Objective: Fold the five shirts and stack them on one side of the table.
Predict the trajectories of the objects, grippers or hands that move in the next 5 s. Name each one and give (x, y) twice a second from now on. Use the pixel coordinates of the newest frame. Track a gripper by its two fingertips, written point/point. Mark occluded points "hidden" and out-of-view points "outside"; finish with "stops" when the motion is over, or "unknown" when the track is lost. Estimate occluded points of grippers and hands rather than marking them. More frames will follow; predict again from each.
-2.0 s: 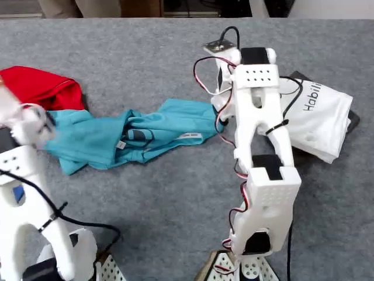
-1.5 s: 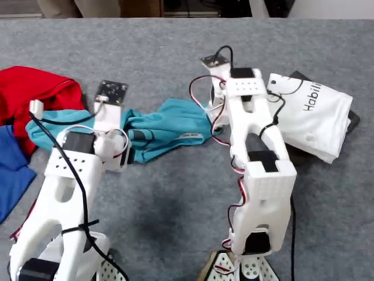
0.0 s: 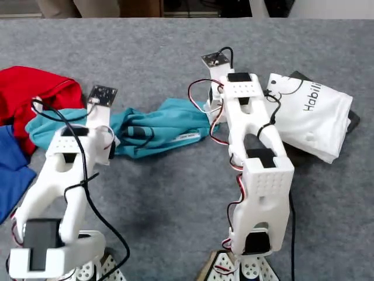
teal T-shirt: (124, 133) (122, 134) (121, 136) (112, 141) (111, 144) (111, 144) (111, 144) (111, 144) (111, 144) (115, 141) (121, 120)
left gripper: (107, 150)/(112, 150) (84, 143)/(90, 144) (62, 137)/(68, 137) (55, 171)/(61, 171) (67, 186)/(72, 186) (63, 183)/(69, 182) (62, 182)/(68, 181) (62, 182)/(68, 181) (62, 182)/(68, 181) (59, 179)/(65, 178) (42, 152)/(49, 150)
right gripper: (214, 128)/(219, 127) (214, 128)/(219, 128) (213, 129)/(220, 128) (192, 98)/(206, 95) (171, 110)/(185, 105) (174, 112)/(188, 107) (176, 115)/(188, 110) (176, 116)/(184, 113) (176, 116)/(182, 114) (173, 102)/(179, 100) (184, 50)/(192, 47)

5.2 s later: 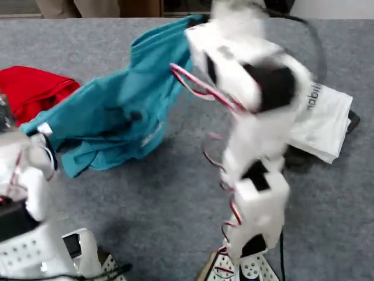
teal T-shirt: (123, 108) (165, 114) (196, 146) (212, 123) (214, 136) (198, 154) (172, 133) (158, 108) (162, 116) (171, 132) (173, 140)
left gripper: (32, 135)/(39, 132) (13, 115)/(21, 113) (4, 132)/(13, 131) (10, 150)/(19, 148) (9, 161)/(18, 158) (11, 160)/(21, 158) (27, 129)/(36, 127) (43, 81)/(49, 80) (55, 97)/(61, 96) (66, 128)/(72, 128) (78, 150)/(84, 150)
right gripper: (193, 21)/(202, 18) (284, 18)/(293, 17) (357, 30)/(360, 35) (341, 6)/(367, 8) (356, 5)/(372, 3) (332, 22)/(343, 24) (259, 1)/(279, 1) (222, 4)/(233, 2) (225, 30)/(232, 28) (238, 63)/(243, 59) (245, 100)/(249, 97)

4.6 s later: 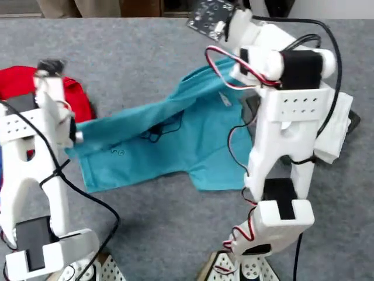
teal T-shirt: (172, 136) (174, 141) (174, 143) (173, 143) (172, 143) (170, 137) (166, 126) (166, 120) (169, 137) (168, 140) (167, 141)
left gripper: (68, 135)/(74, 135) (80, 153)/(86, 153) (87, 166)/(93, 166) (89, 174)/(95, 174) (91, 176)/(97, 176) (83, 139)/(89, 139) (71, 90)/(77, 89) (73, 96)/(79, 95) (94, 149)/(100, 149) (98, 171)/(104, 172) (97, 181)/(104, 182)
right gripper: (241, 69)/(245, 66) (246, 108)/(250, 104) (248, 136)/(252, 132) (249, 156)/(253, 152) (251, 164)/(255, 160) (249, 120)/(254, 116) (243, 56)/(250, 52) (238, 46)/(244, 42) (241, 97)/(246, 94) (244, 147)/(248, 143) (246, 170)/(250, 166)

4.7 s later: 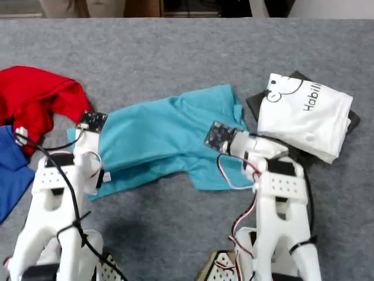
left gripper: (97, 175)/(103, 176) (98, 185)/(104, 186) (98, 195)/(106, 196) (95, 182)/(105, 182) (90, 163)/(104, 162) (88, 152)/(104, 150) (88, 153)/(104, 151) (89, 153)/(105, 151) (86, 149)/(102, 146) (83, 145)/(98, 142) (77, 144)/(91, 140)
right gripper: (245, 165)/(249, 162) (247, 173)/(251, 169) (249, 180)/(253, 176) (242, 171)/(248, 165) (232, 159)/(241, 150) (222, 157)/(233, 146) (214, 172)/(224, 161) (209, 179)/(218, 168) (214, 126)/(225, 116) (218, 104)/(228, 96) (222, 98)/(232, 90)

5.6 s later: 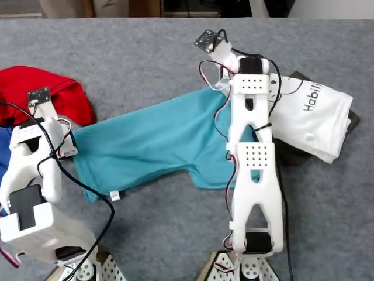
left gripper: (62, 148)/(76, 142) (54, 139)/(68, 133) (74, 175)/(91, 172) (78, 185)/(93, 182) (78, 187)/(94, 185) (80, 177)/(95, 176) (86, 176)/(101, 177) (87, 174)/(102, 175) (80, 163)/(96, 164) (66, 166)/(82, 163) (60, 172)/(74, 167)
right gripper: (225, 95)/(236, 87) (230, 85)/(241, 77) (226, 95)/(237, 87) (235, 127)/(247, 119) (242, 138)/(254, 130) (240, 133)/(253, 125) (239, 159)/(251, 150) (241, 173)/(253, 163) (244, 177)/(256, 167) (235, 186)/(244, 174) (225, 190)/(230, 179)

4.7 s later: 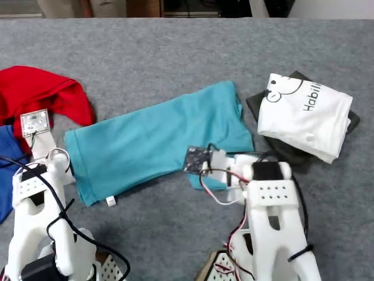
teal T-shirt: (165, 140) (165, 140) (163, 140) (160, 139) stops
left gripper: (60, 172)/(74, 167) (60, 172)/(74, 167) (60, 172)/(74, 167) (60, 172)/(74, 167) (60, 172)/(74, 167) (60, 172)/(74, 167) (61, 169)/(77, 163) (65, 162)/(82, 153) (67, 166)/(84, 159) (70, 168)/(86, 162) (73, 169)/(89, 163)
right gripper: (229, 192)/(235, 177) (223, 189)/(227, 180) (219, 167)/(222, 161) (217, 135)/(219, 130) (208, 107)/(209, 101) (204, 103)/(207, 94) (216, 107)/(221, 96) (232, 124)/(243, 115) (236, 130)/(252, 123) stops

